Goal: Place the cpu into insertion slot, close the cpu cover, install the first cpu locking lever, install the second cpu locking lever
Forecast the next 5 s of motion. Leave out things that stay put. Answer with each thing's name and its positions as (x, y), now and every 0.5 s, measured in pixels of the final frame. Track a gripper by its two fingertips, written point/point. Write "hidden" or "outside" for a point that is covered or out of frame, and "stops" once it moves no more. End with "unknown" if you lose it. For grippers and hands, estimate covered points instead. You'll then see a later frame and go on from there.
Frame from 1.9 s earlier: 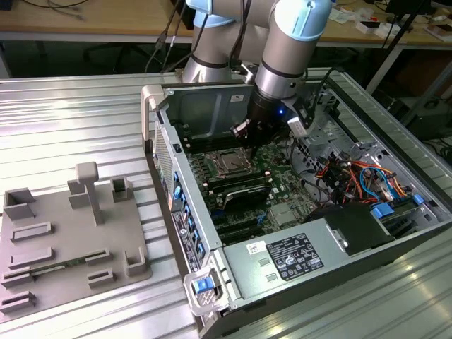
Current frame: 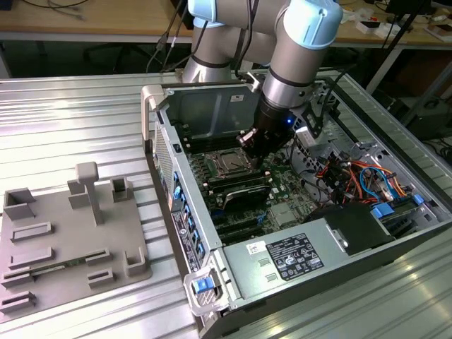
gripper: (258, 161)/(258, 161) (259, 160)/(258, 160) (257, 161)/(256, 161) (255, 161)/(255, 161) (255, 161)/(255, 161) (254, 161)/(254, 161) (251, 162)/(251, 162) (250, 163)/(250, 163) (251, 162)/(250, 162) (249, 163)/(249, 163) (244, 164)/(244, 164)

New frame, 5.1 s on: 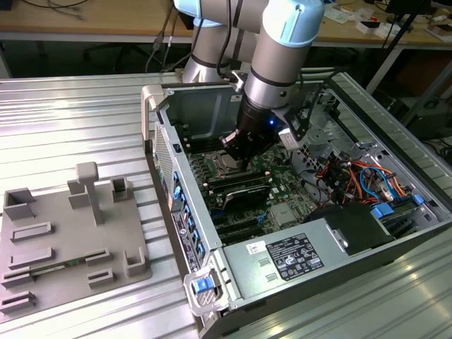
gripper: (244, 164)/(244, 164) (239, 165)/(239, 165) (233, 169)/(233, 169) (228, 171)/(228, 171) (225, 171)/(225, 172) stops

